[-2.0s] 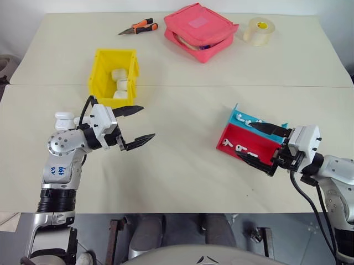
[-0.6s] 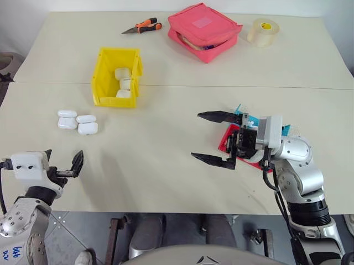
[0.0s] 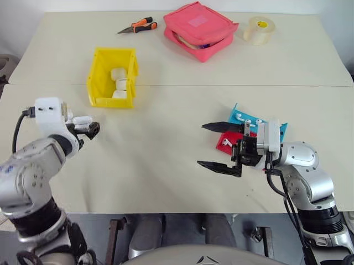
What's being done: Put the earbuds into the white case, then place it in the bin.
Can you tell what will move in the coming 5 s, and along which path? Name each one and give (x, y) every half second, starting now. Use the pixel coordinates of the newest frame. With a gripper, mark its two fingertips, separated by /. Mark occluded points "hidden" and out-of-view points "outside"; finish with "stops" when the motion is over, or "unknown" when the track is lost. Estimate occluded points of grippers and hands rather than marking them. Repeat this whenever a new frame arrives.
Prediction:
white earbud charging case: (83, 126) (78, 128) (79, 127) (80, 127) (85, 123) (130, 105) (195, 118) (210, 132) (209, 136) (210, 141) (209, 139)
left gripper: (66, 120)/(98, 123) (66, 120)/(96, 123) (65, 126)/(92, 129) (70, 130)/(93, 132) (75, 128)/(97, 129) (124, 104)/(143, 120) (191, 113)/(202, 137) (207, 126)/(215, 153) (206, 130)/(214, 157) (206, 134)/(215, 160) (206, 133)/(215, 159)
right gripper: (201, 126)/(197, 161) (202, 127)/(196, 161) (203, 126)/(196, 160) (204, 125)/(195, 158) (203, 125)/(195, 158) (220, 123)/(210, 155) (277, 135)/(255, 162) (289, 150)/(268, 175) (270, 144)/(256, 171) (258, 145)/(247, 169) (255, 149)/(248, 162)

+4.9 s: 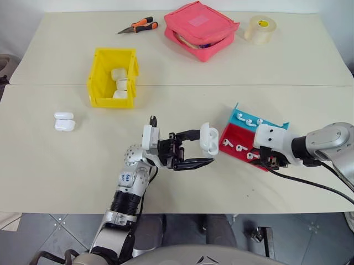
white earbud charging case: (209, 140) (210, 139) (208, 137) (209, 133) (203, 131) (201, 129) (205, 127) (201, 126) (195, 127) (193, 133) (195, 132)
white earbud: (252, 155) (252, 155) (252, 150) (239, 128) (213, 114) (208, 115) (211, 113) (207, 115) (201, 120) (197, 126) (200, 126)
left gripper: (206, 134)/(215, 160) (206, 132)/(215, 158) (205, 131)/(213, 157) (205, 128)/(213, 153) (200, 128)/(206, 152) (199, 125)/(206, 150) (202, 123)/(210, 148) (199, 122)/(207, 146) (192, 122)/(202, 147) (190, 127)/(199, 152) (192, 126)/(202, 151)
right gripper: (255, 148)/(248, 162) (253, 151)/(248, 160) (250, 145)/(248, 154) (238, 122)/(233, 131) (213, 108)/(207, 116) (208, 108)/(201, 116) (211, 106)/(205, 113) (238, 111)/(224, 129) (278, 129)/(257, 155) (296, 134)/(276, 159) (276, 110)/(263, 133)

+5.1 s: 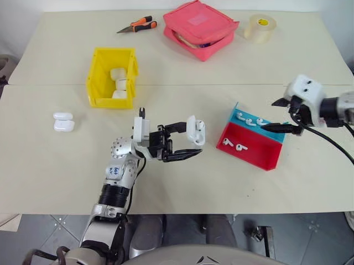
white earbud charging case: (196, 131) (197, 129) (197, 129) (196, 131) (197, 131) (199, 130) (200, 128) (202, 125) (202, 126) (197, 129) (195, 133)
white earbud: (200, 125) (201, 123) (201, 123) (200, 124) (201, 124) (203, 123) (205, 121) (207, 118) (207, 119) (202, 123) hidden
white earbud: (261, 123) (260, 122) (258, 121) (257, 121) (259, 119) (251, 114) (225, 108) (209, 124) (208, 126) (202, 131) (199, 137)
left gripper: (193, 126)/(202, 150) (194, 124)/(204, 148) (194, 124)/(204, 147) (193, 125)/(203, 149) (194, 125)/(204, 149) (196, 124)/(205, 148) (197, 122)/(205, 146) (200, 120)/(207, 144) (200, 120)/(207, 144) (196, 122)/(200, 145) (194, 124)/(195, 147)
right gripper: (271, 105)/(260, 127) (259, 112)/(256, 131) (257, 116)/(255, 125) (254, 115)/(253, 124) (257, 114)/(255, 122) (251, 110)/(247, 117) (227, 104)/(220, 110) (210, 121)/(204, 127) (209, 122)/(203, 130) (208, 120)/(205, 126) (198, 121)/(197, 125)

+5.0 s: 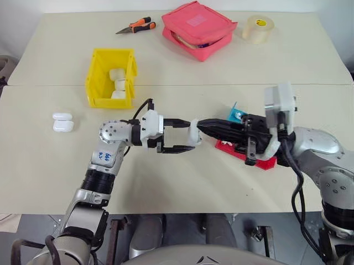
white earbud charging case: (195, 133) (197, 132) (196, 133) (195, 135) (197, 138) (196, 137) (196, 136) (196, 136) (197, 137) (187, 135) (164, 128)
left gripper: (194, 124)/(195, 147) (196, 123)/(198, 147) (195, 124)/(196, 147) (193, 126)/(195, 148) (189, 128)/(193, 149) (185, 126)/(187, 145) (196, 122)/(197, 139) (197, 119)/(197, 143) (199, 128)/(197, 150) (189, 127)/(190, 145) (162, 118)/(169, 137)
right gripper: (198, 121)/(197, 125) (206, 129)/(205, 132) (207, 132)/(206, 135) (197, 128)/(196, 131) (210, 137)/(210, 139) (230, 140)/(229, 143) (238, 150)/(237, 152) (239, 151)/(238, 153) (240, 149)/(239, 151) (239, 150)/(238, 152) (233, 155)/(232, 157)

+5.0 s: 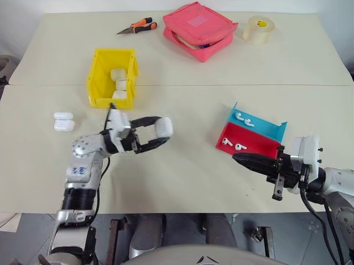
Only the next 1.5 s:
white earbud charging case: (164, 128) (109, 57) (107, 76) (102, 94)
left gripper: (162, 118)/(169, 137) (99, 57)/(121, 59) (92, 64)/(116, 62) (113, 100)/(131, 120)
right gripper: (233, 155)/(232, 157) (242, 132)/(232, 145) (255, 120)/(235, 145) (252, 123)/(236, 151)

